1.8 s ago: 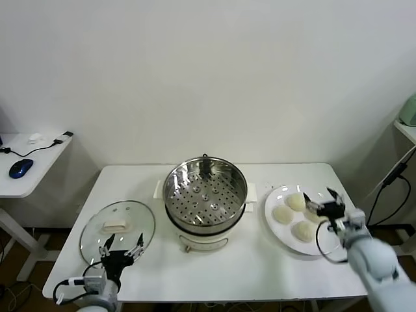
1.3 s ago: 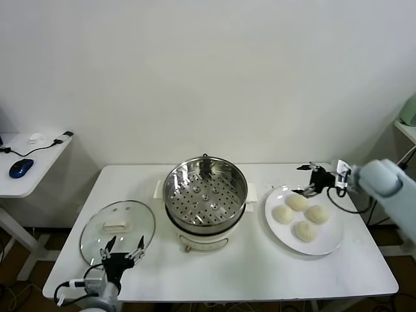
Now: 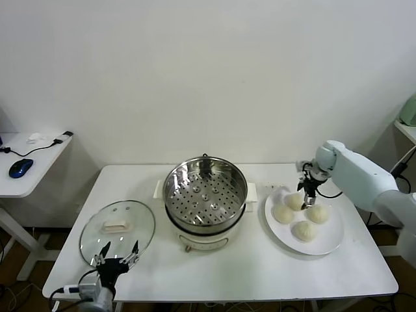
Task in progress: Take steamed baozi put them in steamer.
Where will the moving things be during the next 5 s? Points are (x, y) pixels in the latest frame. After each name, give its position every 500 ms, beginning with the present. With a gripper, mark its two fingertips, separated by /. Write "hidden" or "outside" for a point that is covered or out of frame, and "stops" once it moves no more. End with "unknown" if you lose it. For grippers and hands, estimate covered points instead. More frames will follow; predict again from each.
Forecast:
white baozi: (296, 201) (268, 191) (241, 181) (213, 170) (206, 176) (204, 178) stops
white baozi: (283, 214) (283, 214) (283, 214) (283, 214) (283, 214) (283, 214) (283, 214) (283, 214) (283, 214) (283, 214) (282, 200)
robot's right gripper: (300, 192)/(303, 211) (299, 190)/(300, 204) (252, 142)/(261, 157) (206, 166)/(224, 173) (199, 174)/(216, 178) (196, 175)/(218, 180) (220, 153)/(241, 166) (281, 173)/(293, 195) (291, 199)/(297, 220) (287, 204)/(290, 224) (285, 204)/(288, 222)

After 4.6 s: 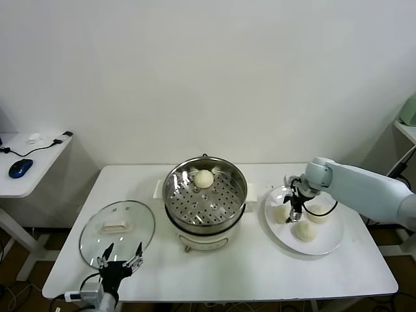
white baozi: (283, 214) (282, 196) (258, 177) (211, 172) (188, 190) (184, 194) stops
white baozi: (305, 231) (305, 231) (305, 231) (305, 231) (305, 231) (305, 231) (305, 231) (305, 231) (306, 231) (305, 229) (302, 211)
robot's right gripper: (286, 204)/(288, 223) (286, 200)/(289, 217) (263, 153)/(266, 171) (207, 169)/(210, 188) (190, 183)/(191, 201) (187, 183)/(188, 205) (244, 170)/(251, 191) (305, 205)/(313, 228) (311, 219)/(317, 242) (304, 222)/(309, 241) (299, 200)/(304, 217)

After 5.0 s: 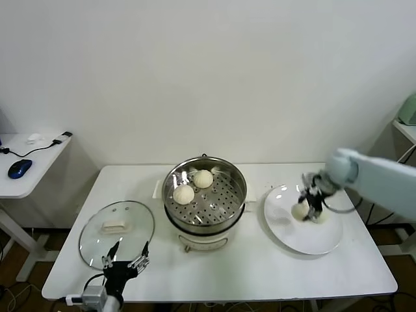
white baozi: (302, 211) (240, 163) (217, 194) (202, 214) stops
white baozi: (317, 214) (317, 214) (317, 214) (317, 214) (317, 214) (317, 214) (317, 214) (317, 214) (317, 214) (302, 187) (265, 176)
robot's right gripper: (299, 200)/(304, 217) (231, 162)/(247, 176) (200, 202)/(221, 206) (194, 216)/(215, 218) (200, 196)/(226, 200) (283, 158)/(305, 173) (322, 189)/(335, 210) (323, 203)/(331, 224) (319, 205)/(323, 223) (311, 189)/(315, 204) (251, 151)/(255, 168)

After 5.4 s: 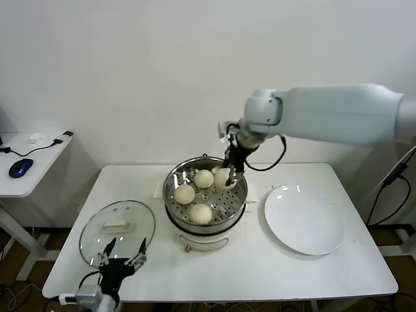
white baozi: (224, 179) (224, 193) stops
robot's left gripper: (114, 238)/(143, 238) (114, 239)/(143, 239) (113, 238)/(143, 237) (112, 231)/(142, 230) (108, 218)/(137, 217) (96, 216)/(127, 218) (89, 218)/(113, 227) (98, 223)/(109, 235) (104, 214)/(111, 227) (105, 212)/(110, 225) (108, 217)/(110, 223)
robot's right gripper: (227, 171)/(230, 188) (227, 185)/(230, 201) (224, 184)/(228, 206) (227, 143)/(224, 166) (277, 127)/(260, 143) (312, 177)/(290, 184) (322, 222)/(298, 225) (325, 232)/(300, 234) (327, 233)/(302, 235) (326, 232)/(301, 234) (324, 231)/(299, 233)

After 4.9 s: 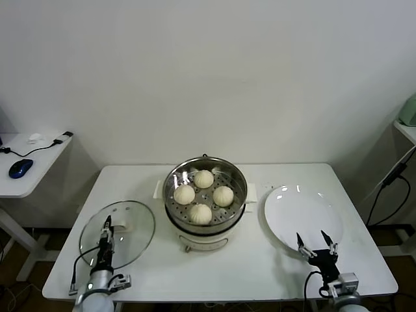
glass lid with white handle: (117, 235) (117, 235) (131, 217) (145, 199) (161, 189) (179, 189) (197, 190) (204, 191) stops
robot's left gripper: (108, 215)/(110, 223) (108, 219)/(108, 221) (98, 202)/(99, 203) (107, 171)/(108, 173) (153, 165)/(154, 167) (190, 163)/(191, 165) (197, 167)/(197, 169) (194, 170)/(194, 171) (194, 169)/(196, 179) (175, 169)/(189, 187) (125, 180)/(153, 188)
robot's right gripper: (324, 231)/(299, 233) (324, 230)/(299, 232) (329, 227)/(303, 229) (328, 223)/(303, 226) (324, 222)/(299, 227) (328, 225)/(302, 228) (332, 226)/(306, 229) (332, 225)/(306, 227) (331, 225)/(304, 227) (330, 223)/(303, 225) (327, 221)/(301, 222)

